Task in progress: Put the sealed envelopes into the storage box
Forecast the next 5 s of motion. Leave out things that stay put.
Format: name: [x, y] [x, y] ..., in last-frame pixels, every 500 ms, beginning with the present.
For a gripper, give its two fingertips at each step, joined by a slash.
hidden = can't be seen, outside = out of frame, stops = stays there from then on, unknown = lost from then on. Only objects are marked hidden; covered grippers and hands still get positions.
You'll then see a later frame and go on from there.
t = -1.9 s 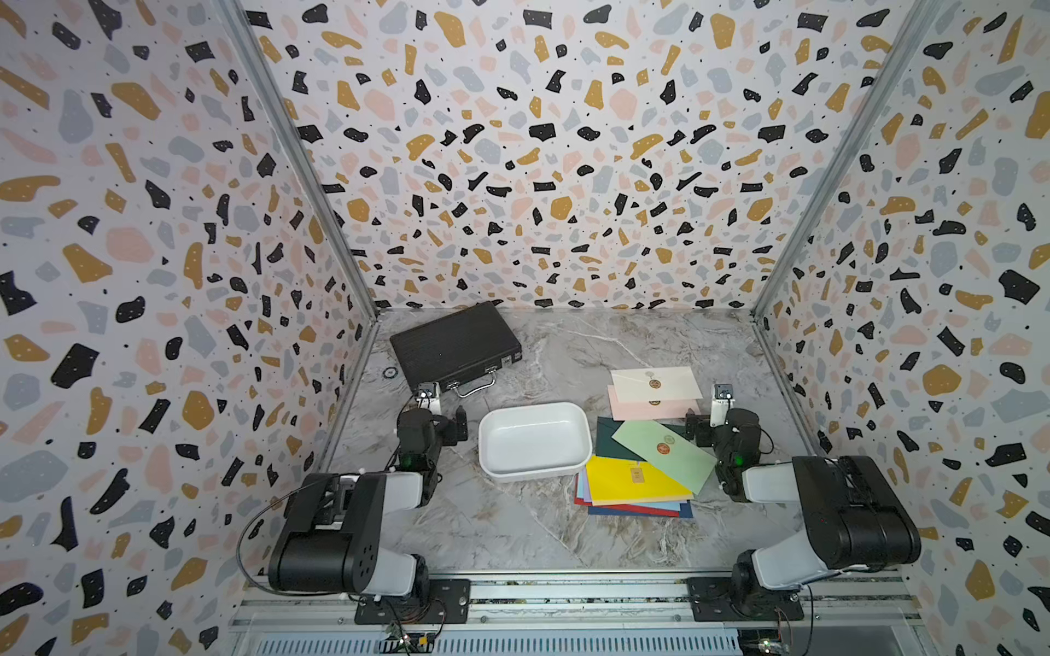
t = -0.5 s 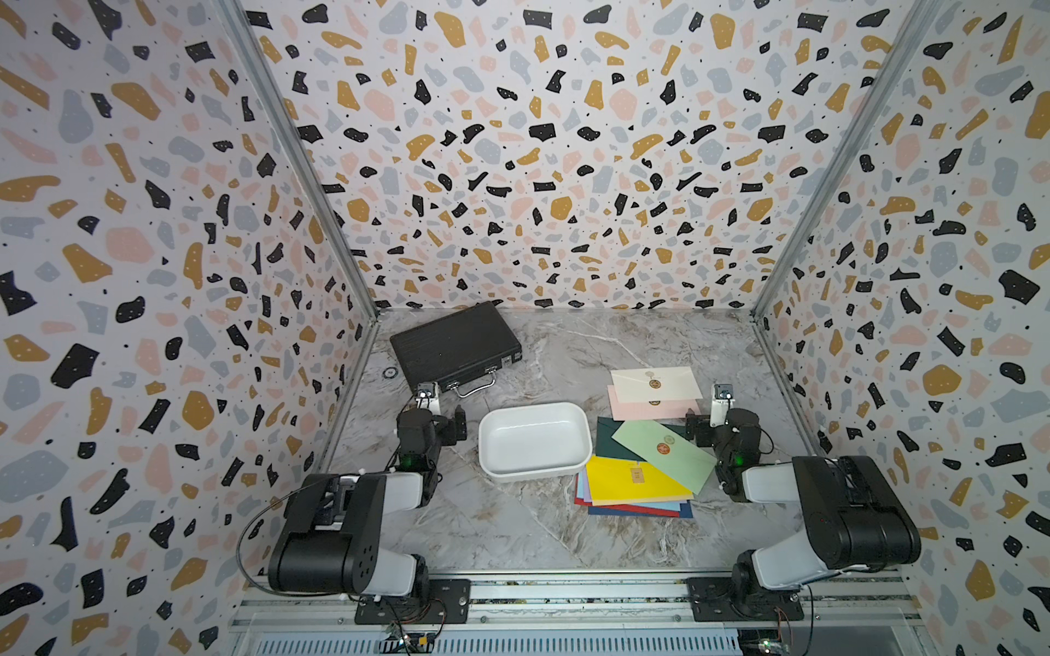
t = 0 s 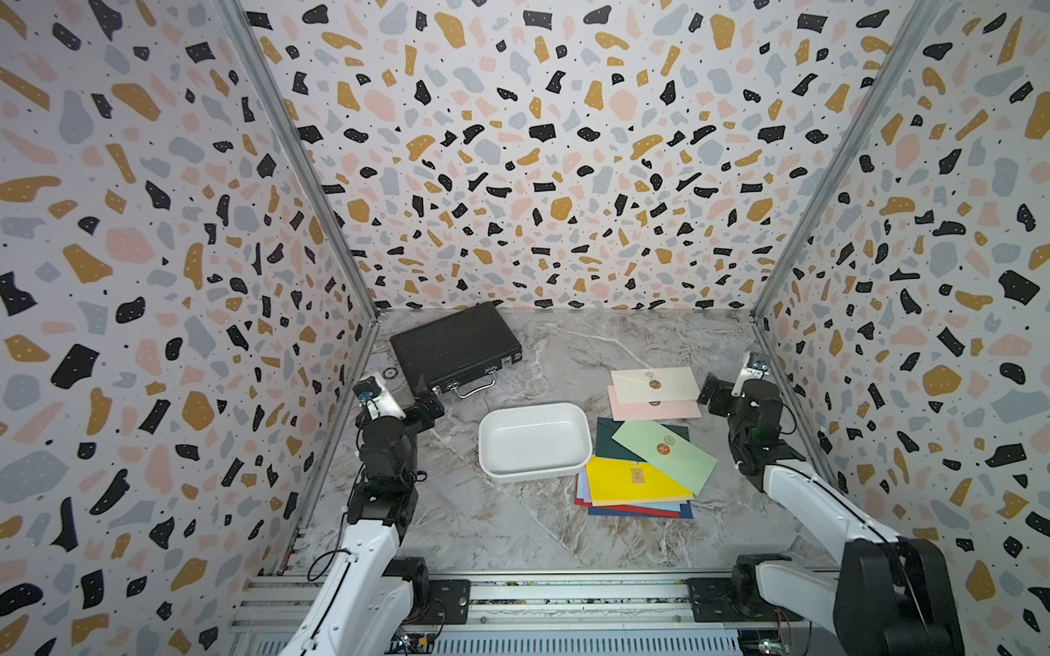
white storage box: [535, 441] [535, 441] [535, 441] [527, 438] [512, 426] stops
light green envelope: [664, 453] [664, 453] [664, 453] [664, 453] [664, 453] [664, 453] [664, 453] [661, 451] [654, 443] [650, 436] [643, 432]
left gripper: [390, 384]/[425, 379] [446, 410]/[469, 415] [481, 443]/[491, 453] [474, 438]/[484, 443] [459, 433]/[469, 433] [484, 433]/[492, 440] [501, 440]/[507, 449] [505, 446]/[510, 454] [505, 447]/[510, 454] [507, 448]/[511, 454] [515, 427]/[518, 433]
right gripper: [705, 379]/[738, 387] [687, 418]/[701, 407] [684, 435]/[692, 418] [681, 440]/[691, 421] [678, 443]/[687, 425] [685, 451]/[693, 434] [688, 463]/[697, 446] [685, 462]/[694, 451] [685, 460]/[691, 453] [687, 452]/[692, 449] [681, 444]/[686, 441]

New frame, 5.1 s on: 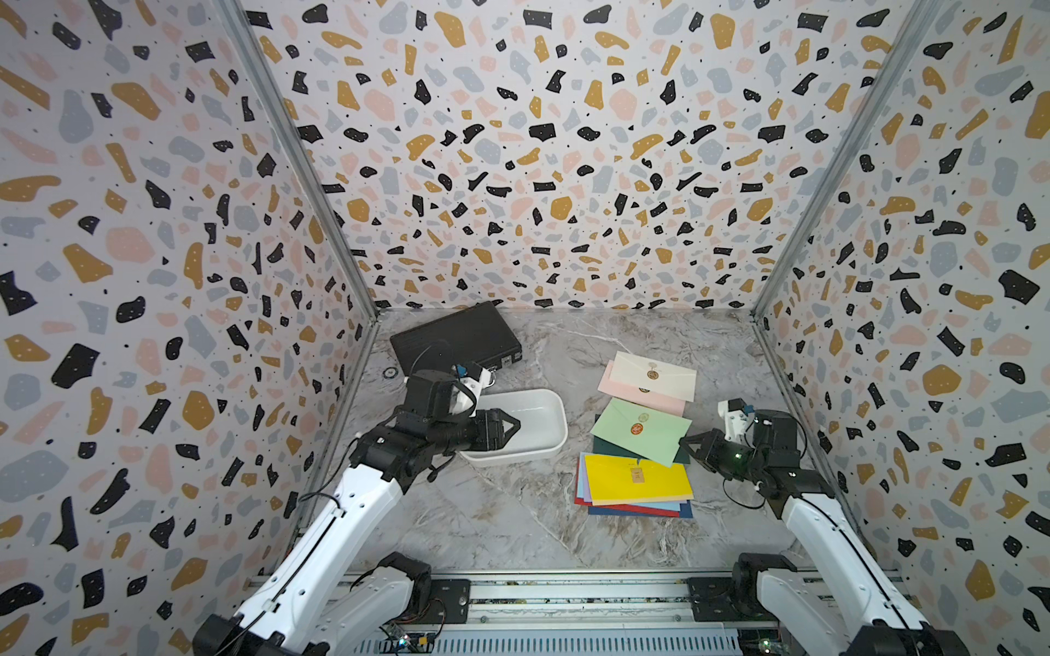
light green envelope: [641, 431] [645, 425] [639, 427] [639, 439] [641, 453] stops
left gripper: [517, 421]/[520, 428] [535, 397]/[535, 403] [570, 415]/[572, 421] [588, 428]/[589, 435] [601, 440]/[601, 447] [609, 446]/[609, 453] [620, 453]/[619, 459] [626, 455]/[623, 462] stops
right gripper: [679, 443]/[684, 440] [676, 428]/[681, 425] [675, 432]/[680, 429] [681, 447]/[686, 442] [689, 465]/[695, 458] [687, 472]/[694, 462] [681, 459]/[687, 453] [678, 458]/[683, 453] [676, 460]/[681, 455] [675, 471]/[681, 466] [674, 473]/[680, 468]

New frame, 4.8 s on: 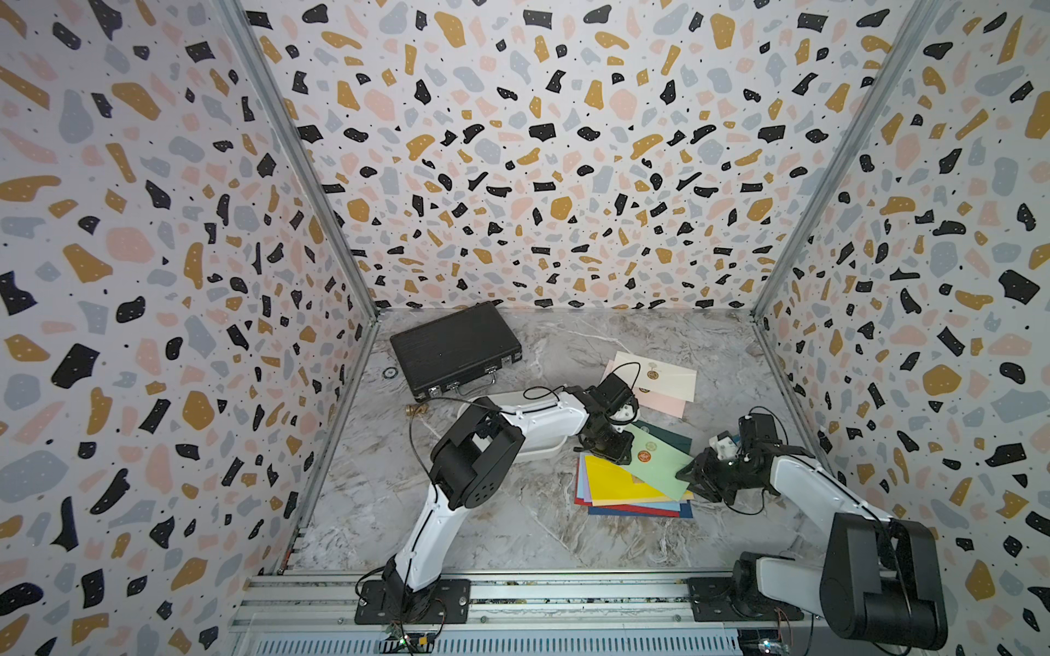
light green envelope: [646, 461] [648, 455] [653, 420] [643, 399] [586, 432] [567, 441] [559, 438] [524, 430] [507, 420] [511, 411] [511, 409]
left gripper: [630, 458]/[627, 464] [630, 459]/[627, 466] [605, 419]/[597, 428] [580, 392]/[567, 402] [565, 418]/[545, 428] [559, 435]/[540, 442] [555, 431]/[545, 435] [524, 419]/[518, 423] [507, 410]/[501, 413] [508, 401]/[502, 405] [508, 400]/[502, 403]
right gripper: [674, 477]/[681, 472] [673, 464]/[678, 459] [679, 431]/[684, 427] [671, 411]/[676, 408] [623, 435]/[628, 432] [606, 442]/[611, 438] [606, 444]/[614, 428] [620, 455]/[632, 434] [626, 462]/[640, 443] stops

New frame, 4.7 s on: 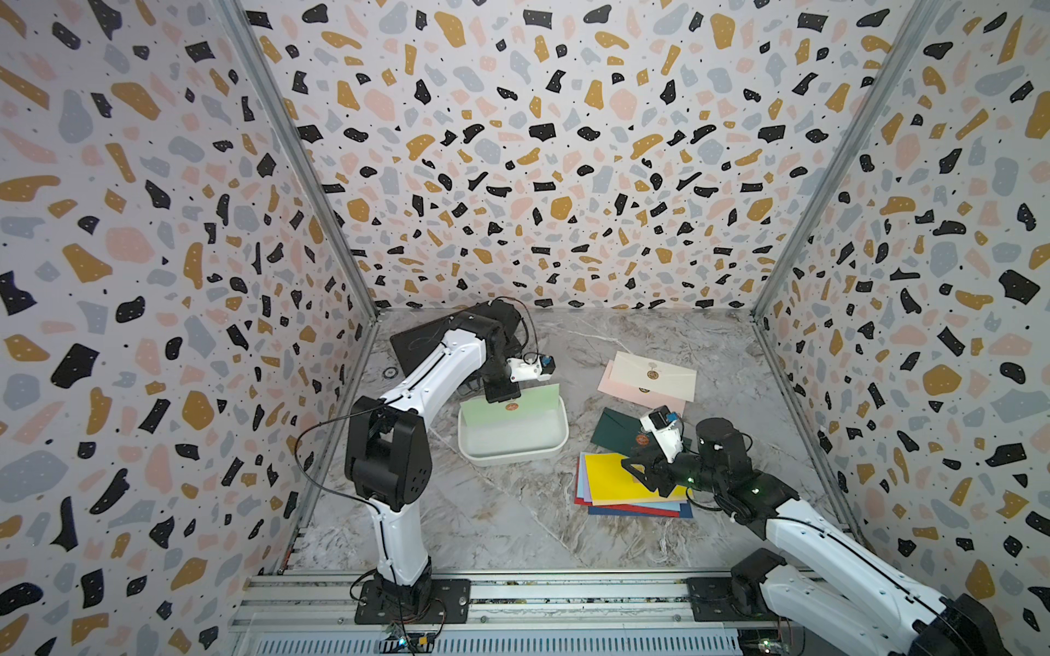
left gripper: [509, 399]/[502, 402] [508, 400]/[501, 403] [507, 402]/[501, 405] [507, 398]/[500, 401] [519, 361]/[508, 371] [530, 366]/[514, 388] [595, 412]/[583, 422] [609, 428]/[599, 435] stops
right gripper: [622, 464]/[638, 448] [620, 466]/[637, 449] [619, 469]/[637, 451] [619, 469]/[637, 451] [625, 465]/[642, 448] [673, 451]/[681, 435] [685, 456]/[693, 442] [680, 452]/[688, 443] [676, 446]/[682, 441] stops

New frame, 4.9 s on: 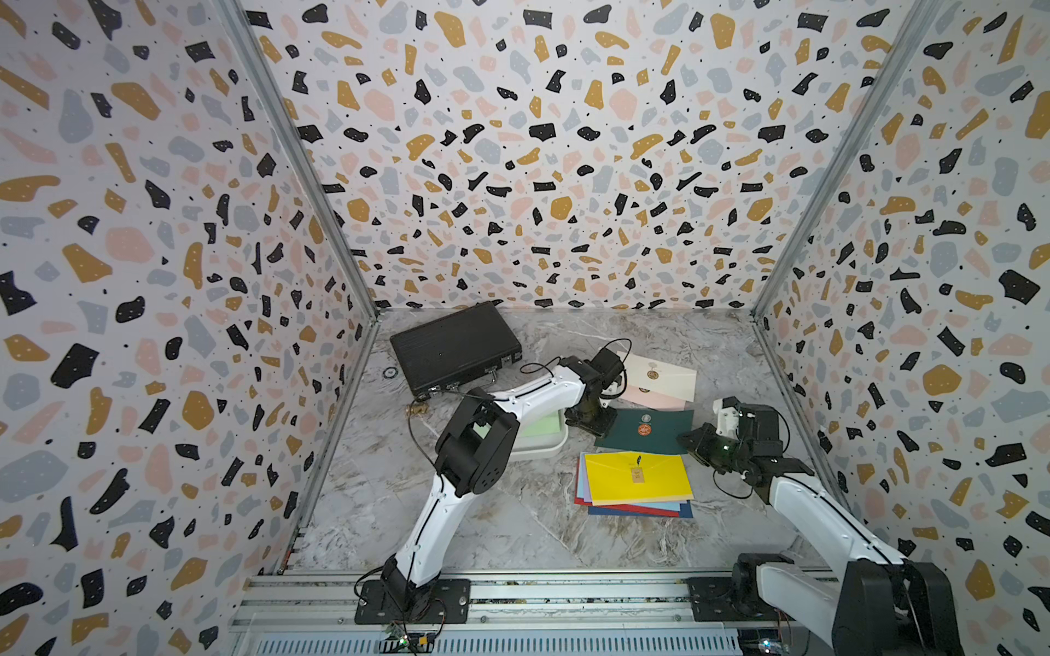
dark green envelope: [643, 431] [621, 436] [599, 441] [580, 445] [575, 446] [560, 441] [513, 413] [511, 416] stops
left gripper: [609, 430]/[600, 436] [594, 433]/[584, 441] [579, 436]/[568, 446] [569, 439]/[557, 449] [572, 440]/[565, 445] [558, 432]/[552, 437] [512, 410]/[505, 413] [511, 412]/[504, 415] [511, 411]/[504, 415] [513, 410]/[503, 413] [518, 387]/[498, 401]
right gripper: [676, 440]/[681, 435] [657, 442]/[662, 438] [637, 445]/[642, 442] [621, 448]/[626, 445] [621, 450]/[627, 443] [625, 452]/[635, 432] [631, 450]/[643, 434] stops

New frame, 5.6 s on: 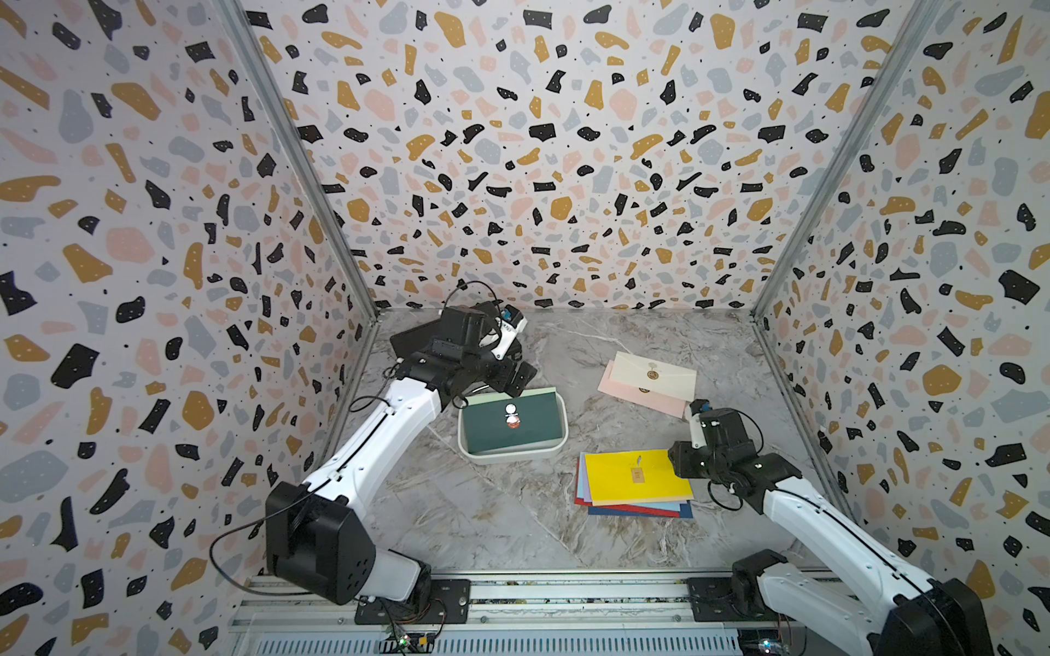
left gripper: [535, 369]/[514, 395] [514, 354]/[505, 385] [576, 387]/[563, 404] [603, 445]/[592, 459] [612, 470]/[602, 482] stops
right gripper: [669, 459]/[674, 444] [679, 464]/[684, 448] [679, 468]/[684, 453] [677, 472]/[683, 457] [671, 472]/[679, 459] [671, 461]/[676, 454] [671, 462]/[676, 458] [671, 460]/[676, 456] [673, 467]/[678, 462] stops

